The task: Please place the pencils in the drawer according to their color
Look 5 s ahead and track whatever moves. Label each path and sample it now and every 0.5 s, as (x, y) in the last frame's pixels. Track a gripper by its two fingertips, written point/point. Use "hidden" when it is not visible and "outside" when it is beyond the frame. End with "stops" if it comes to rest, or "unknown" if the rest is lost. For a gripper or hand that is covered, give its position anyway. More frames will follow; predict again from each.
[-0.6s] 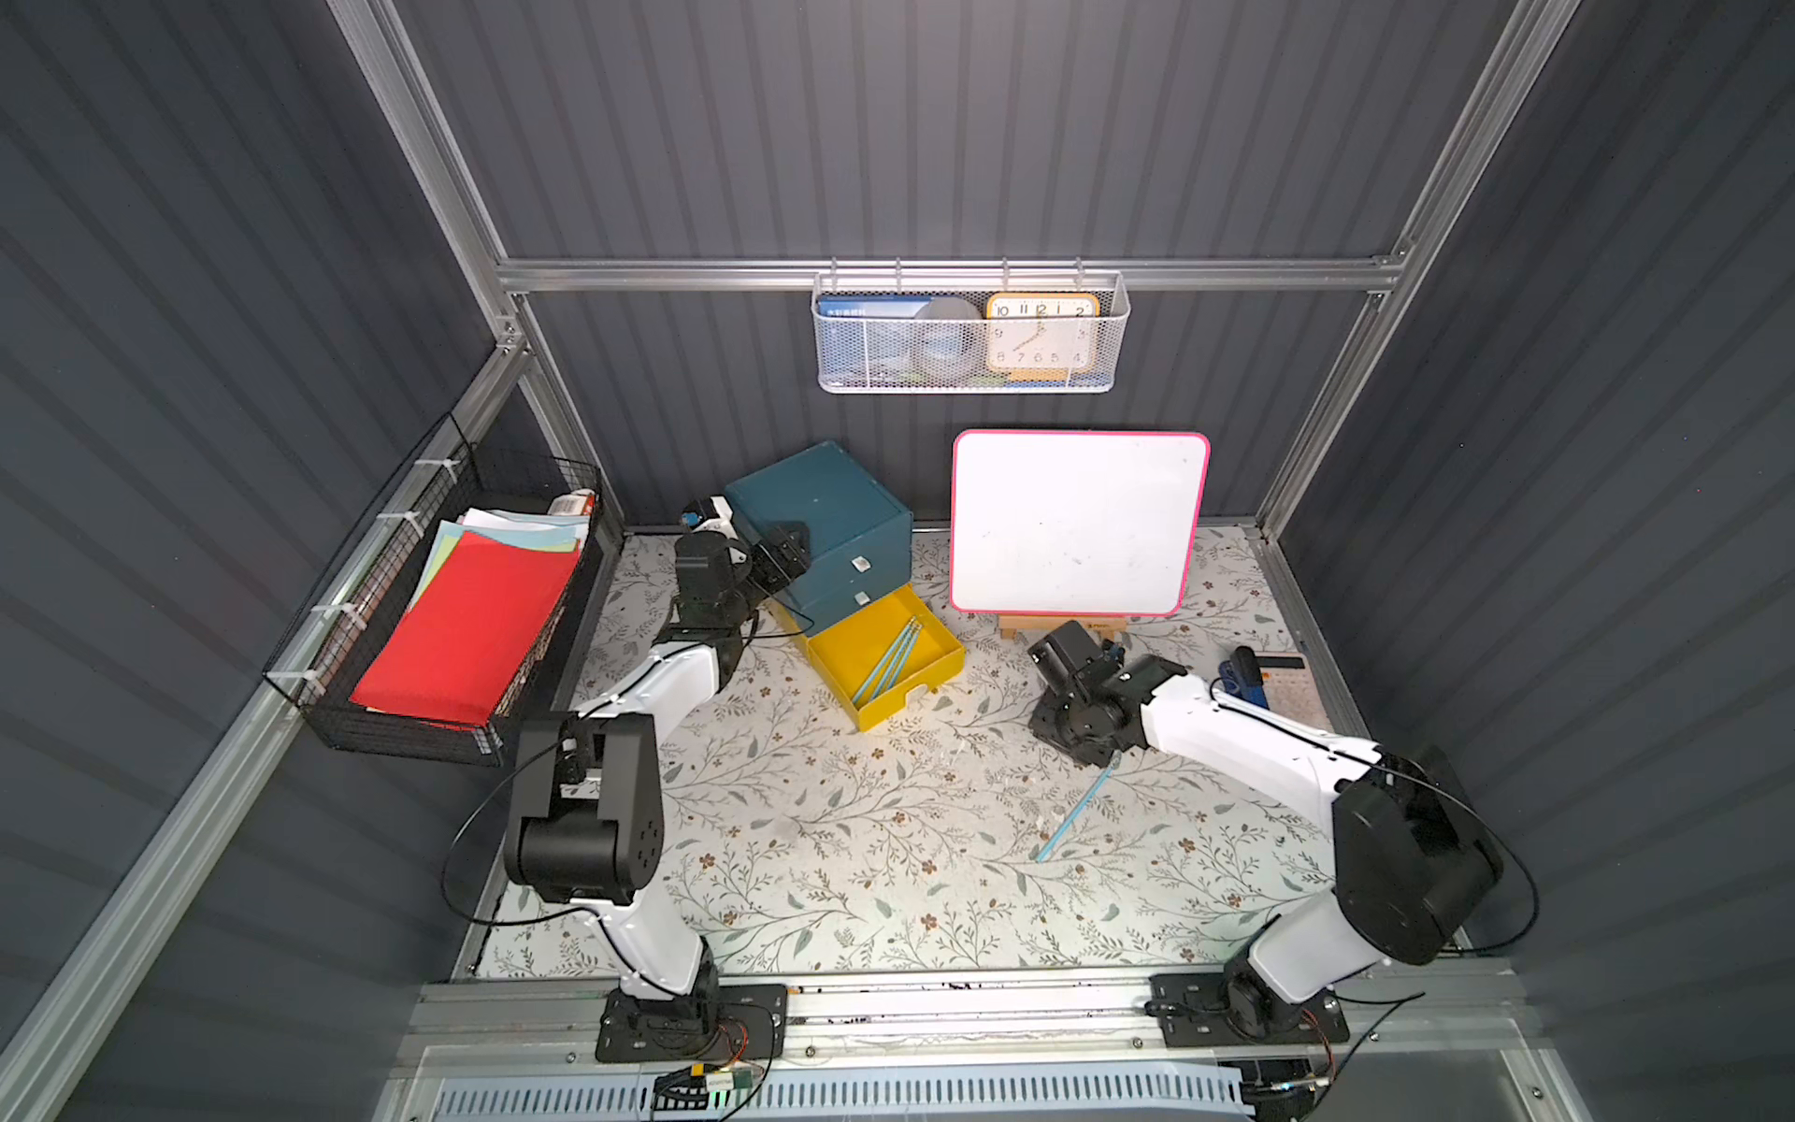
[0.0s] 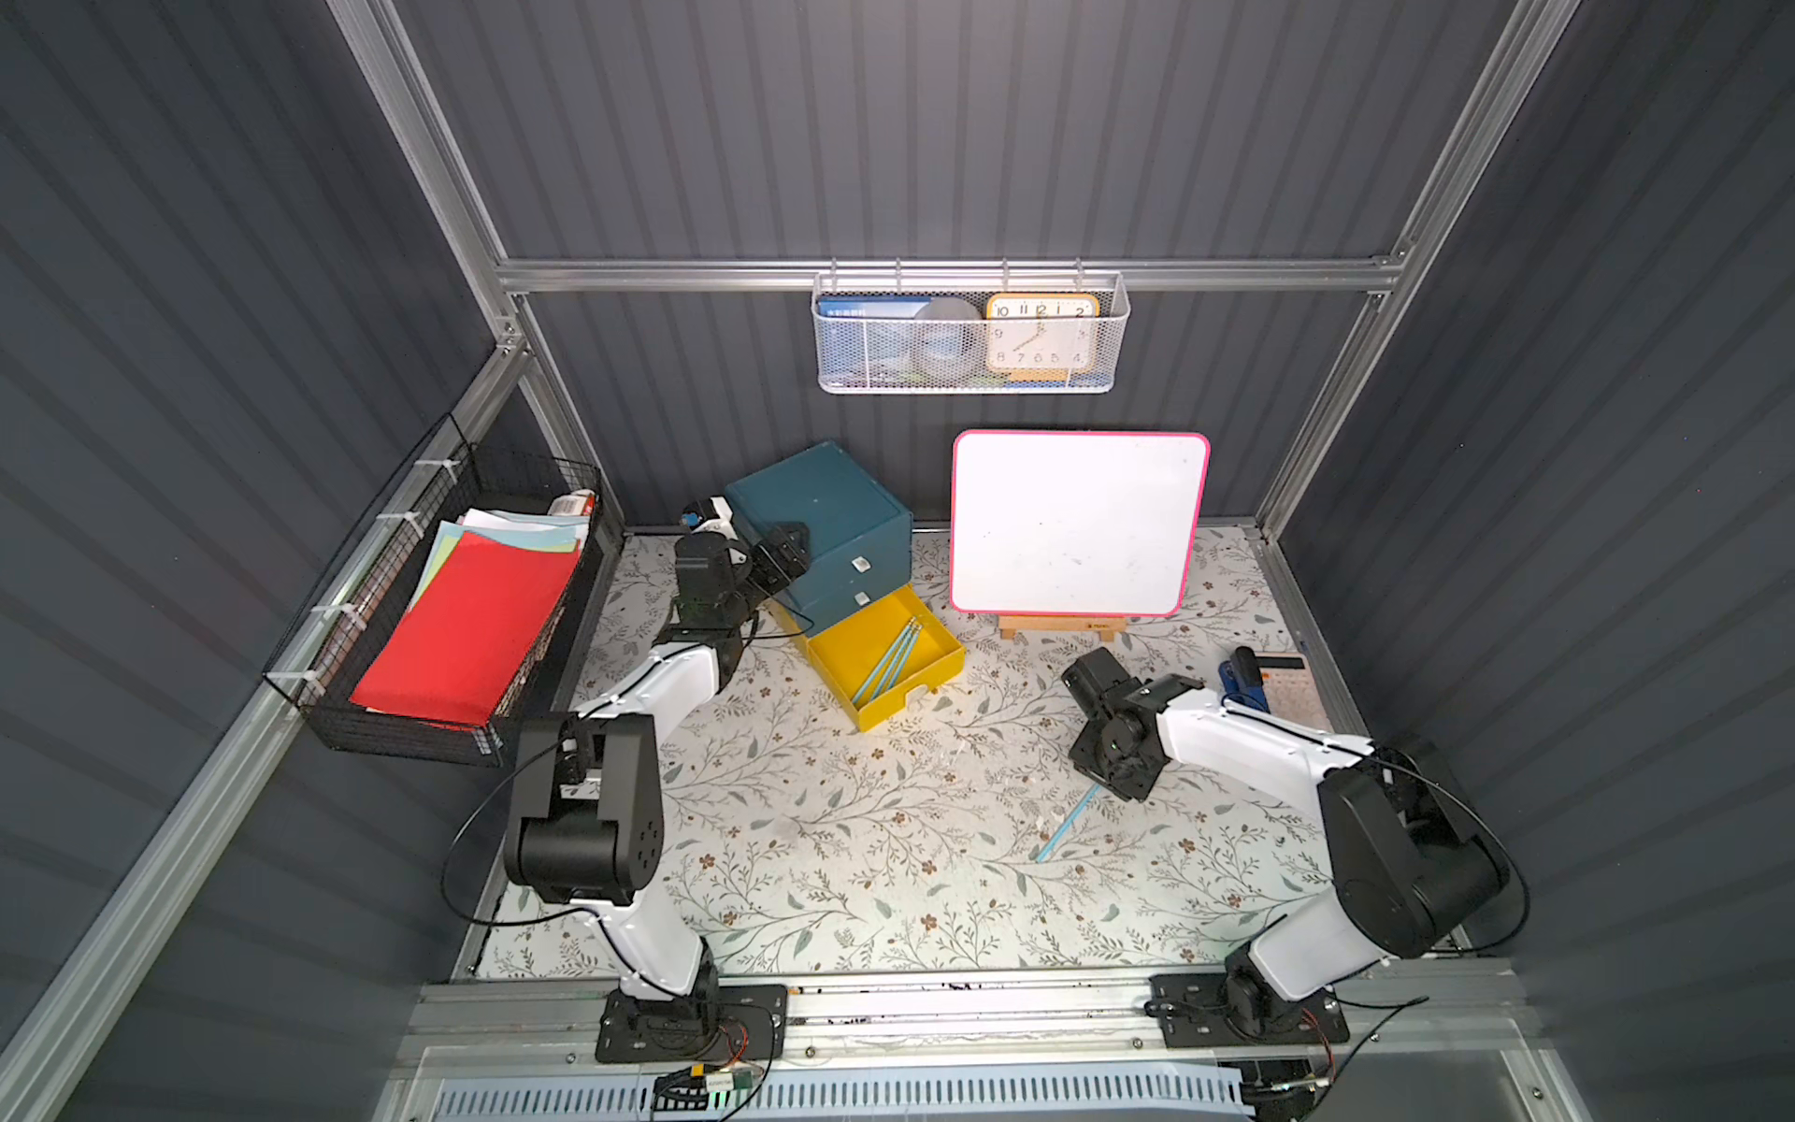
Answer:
light blue pencil: (1074, 813) (1069, 814) (1063, 815) (1057, 816) (994, 761) (930, 706) (891, 671) stops
right gripper: (1085, 771)/(1119, 794) (1083, 771)/(1110, 790) (1080, 771)/(1100, 786) (1077, 771)/(1091, 783) (1012, 716)/(1024, 726) (947, 661)/(957, 670) (906, 626)/(916, 637) (900, 622)/(915, 637) (906, 637)/(922, 654) (921, 666)/(935, 683) (937, 695)/(948, 712)

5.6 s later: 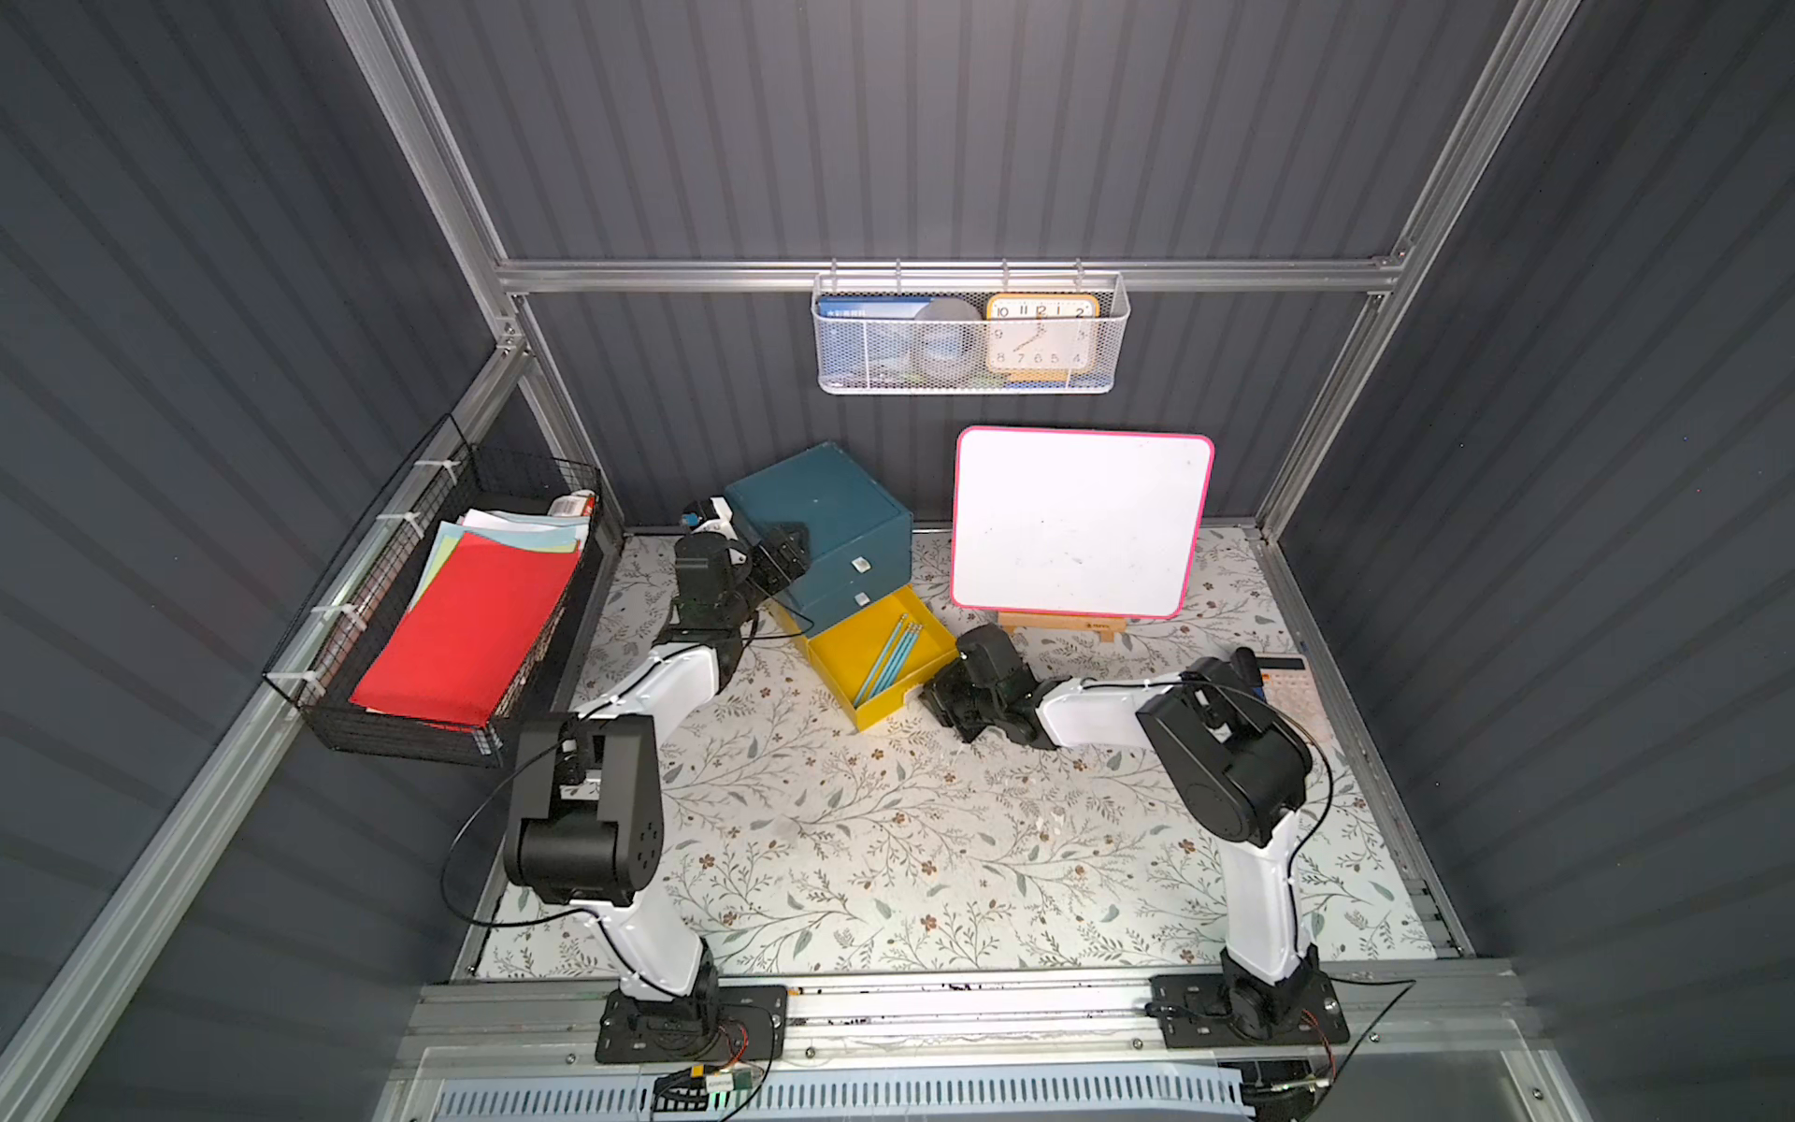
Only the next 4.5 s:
light blue pencil: (889, 659) (861, 623) hidden hidden hidden hidden hidden hidden hidden hidden
yellow drawer: (878, 654) (853, 620) (836, 600) stops
left gripper: (805, 533)/(796, 567) (805, 533)/(796, 567) (805, 533)/(796, 567) (791, 499)/(792, 532) (777, 465)/(787, 497) (771, 439)/(792, 473) (766, 475)/(788, 509) (722, 565)/(766, 570) (681, 619)/(740, 609) (657, 614)/(721, 601)
right gripper: (923, 693)/(934, 710) (889, 651)/(900, 670) (870, 634)/(881, 654) (880, 636)/(892, 656) (890, 639)/(904, 658) (963, 628)/(976, 651) (1079, 610)/(1081, 640) (1147, 626)/(1137, 660) (1163, 664)/(1152, 697) (1160, 672)/(1150, 707)

